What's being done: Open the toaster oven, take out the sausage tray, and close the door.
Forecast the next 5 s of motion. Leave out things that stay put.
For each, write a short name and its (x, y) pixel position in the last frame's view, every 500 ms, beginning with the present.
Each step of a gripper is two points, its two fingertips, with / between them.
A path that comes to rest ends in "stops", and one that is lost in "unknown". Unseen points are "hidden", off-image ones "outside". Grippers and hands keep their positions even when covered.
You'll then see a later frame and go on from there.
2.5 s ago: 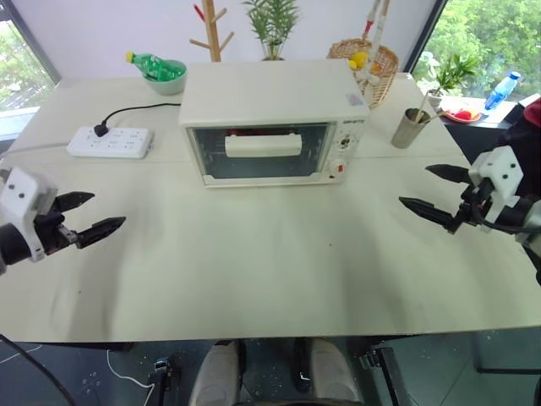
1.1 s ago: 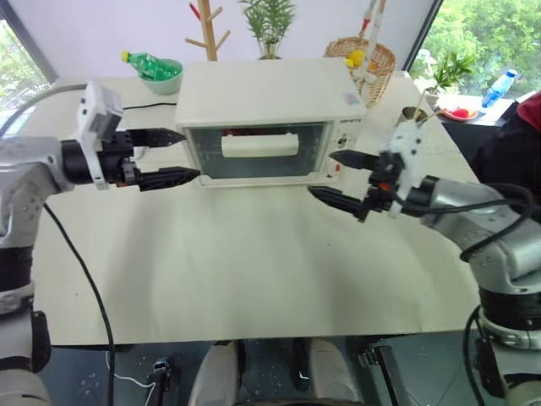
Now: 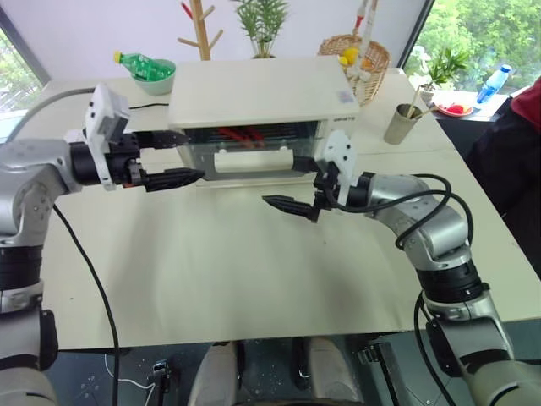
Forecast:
glass toaster oven door: (253, 162) (254, 171) (255, 177) (257, 191) (258, 205) (262, 213) stops
left gripper: (189, 139)/(205, 173) (200, 143)/(209, 164) (209, 157)/(211, 161) (216, 184)/(219, 187) (223, 210)/(226, 213) (218, 210)/(225, 223) (205, 189)/(217, 219) (201, 177)/(216, 207) (197, 164)/(215, 194) (194, 153)/(215, 184) (194, 153)/(214, 183)
right gripper: (280, 163)/(261, 197) (282, 175)/(263, 209) (283, 185)/(264, 219) (314, 193)/(294, 229) (345, 201)/(324, 239) (352, 192)/(329, 230) (352, 177)/(327, 212) (325, 163)/(309, 192) (299, 150)/(291, 171) (276, 138)/(274, 154) (267, 135)/(266, 146)

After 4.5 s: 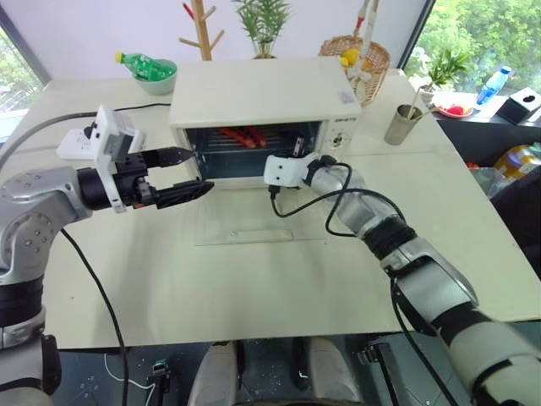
metal baking tray: (254, 138) (254, 138) (254, 138) (254, 140) (257, 152) (262, 172) (267, 189) (261, 210) (250, 229) (245, 237) (247, 234)
red sausage: (237, 137) (237, 137) (236, 136) (237, 140) (240, 154) (245, 177) (253, 189) (249, 209) (240, 228) (237, 236) (239, 235)
red sausage: (253, 134) (253, 133) (252, 132) (255, 136) (260, 150) (264, 173) (272, 187) (267, 206) (257, 223) (253, 231) (254, 229)
left gripper: (194, 153)/(215, 184) (194, 153)/(214, 183) (196, 148)/(216, 178) (202, 140)/(219, 165) (208, 143)/(222, 170) (209, 144)/(222, 171) (202, 145)/(215, 171) (194, 179)/(202, 198) (200, 223)/(194, 233) (213, 252)/(203, 256) (220, 250)/(214, 253)
right gripper: (276, 138)/(274, 154) (267, 135)/(266, 146) (267, 138)/(267, 142) (269, 143)/(269, 146) (276, 158)/(276, 161) (283, 180)/(283, 182) (289, 193)/(289, 196) (284, 207)/(285, 210) (276, 220)/(277, 223) stops

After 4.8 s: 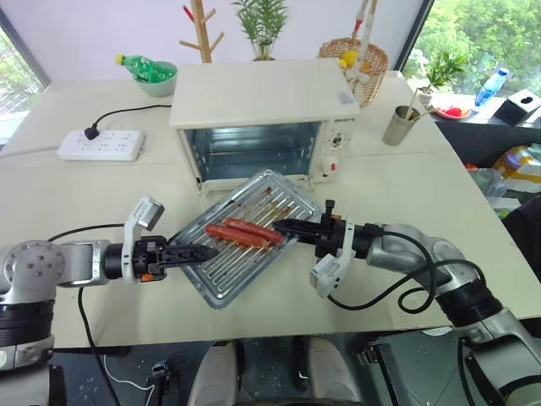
glass toaster oven door: (260, 216) (260, 216) (260, 216) (260, 216) (262, 216) (263, 207) (262, 185) (262, 163) (262, 154) (266, 154) (268, 154)
metal baking tray: (246, 236) (249, 231) (240, 233) (215, 240) (166, 237) (131, 237) (125, 240) (118, 243) (150, 252) (209, 248) (254, 250)
red sausage: (238, 235) (240, 234) (235, 245) (215, 250) (171, 252) (139, 254) (133, 256) (127, 259) (155, 265) (206, 258) (241, 259)
red sausage: (253, 230) (255, 227) (244, 239) (223, 241) (177, 240) (143, 240) (138, 242) (132, 245) (163, 252) (217, 250) (255, 256)
left gripper: (219, 252)/(211, 255) (221, 248)/(218, 250) (212, 248)/(210, 250) (194, 258)/(191, 259) (152, 265)/(150, 267) (120, 270)/(118, 272) (114, 272)/(112, 274) (108, 274)/(106, 277) (134, 276)/(132, 278) (185, 261)/(183, 263) (224, 251)/(221, 253)
right gripper: (273, 223)/(275, 226) (276, 217)/(277, 220) (276, 211)/(283, 240) (307, 209)/(306, 235) (343, 197)/(335, 222) (352, 191)/(346, 203) (339, 175)/(336, 184) (327, 159)/(325, 165) (346, 196)/(344, 223) (372, 238)/(365, 284) (385, 256)/(371, 301)

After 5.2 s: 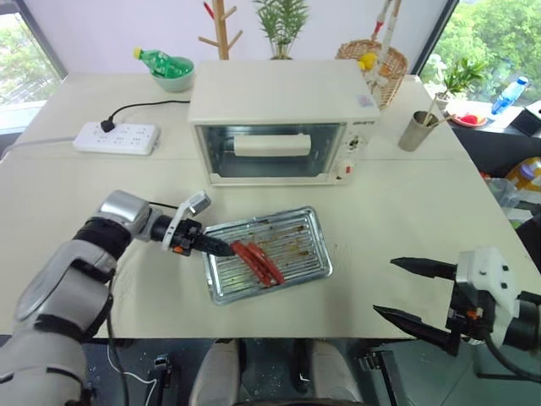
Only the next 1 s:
glass toaster oven door: (268, 154) (265, 154) (253, 155)
left gripper: (235, 251)/(232, 253) (240, 236)/(237, 239) (169, 222)/(177, 236)
right gripper: (390, 261)/(373, 306) (391, 254)/(369, 296) (382, 231)/(363, 270)

